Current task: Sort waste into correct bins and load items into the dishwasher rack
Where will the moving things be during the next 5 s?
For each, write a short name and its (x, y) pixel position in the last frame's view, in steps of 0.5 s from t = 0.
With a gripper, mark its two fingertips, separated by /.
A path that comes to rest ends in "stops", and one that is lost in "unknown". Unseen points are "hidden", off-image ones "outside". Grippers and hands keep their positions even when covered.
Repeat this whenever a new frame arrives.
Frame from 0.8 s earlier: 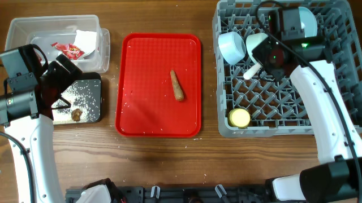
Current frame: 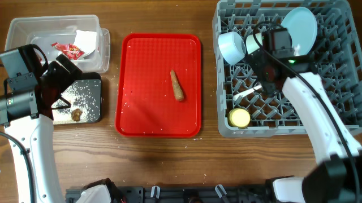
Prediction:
brown carrot: (177, 86) (177, 86) (177, 86) (177, 86) (137, 89) (97, 92) (74, 98) (75, 102) stops
robot's left gripper: (48, 88)/(72, 66) (48, 85)/(71, 63) (137, 67)/(161, 57) (169, 85)/(183, 83) (169, 90)/(170, 90) (93, 80)/(94, 78) (70, 98)/(70, 96) (72, 111)/(76, 93) (60, 104)/(66, 77) stops
robot's right gripper: (254, 58)/(271, 82) (251, 54)/(281, 62) (248, 65)/(280, 67) (249, 68)/(280, 70) (249, 67)/(280, 69) (248, 63)/(280, 65) (248, 63)/(280, 65) (248, 61)/(280, 63) (264, 45)/(301, 47) (274, 54)/(313, 55) (265, 71)/(299, 73)

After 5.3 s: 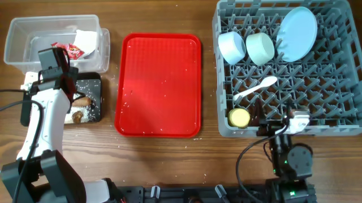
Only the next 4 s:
robot's left gripper: (60, 104)/(66, 77) (60, 104)/(66, 77) (60, 104)/(66, 77) (54, 103)/(60, 74) (64, 108)/(83, 89) (79, 114)/(102, 103) stops
robot's right gripper: (258, 99)/(288, 100) (252, 105)/(283, 101) stops

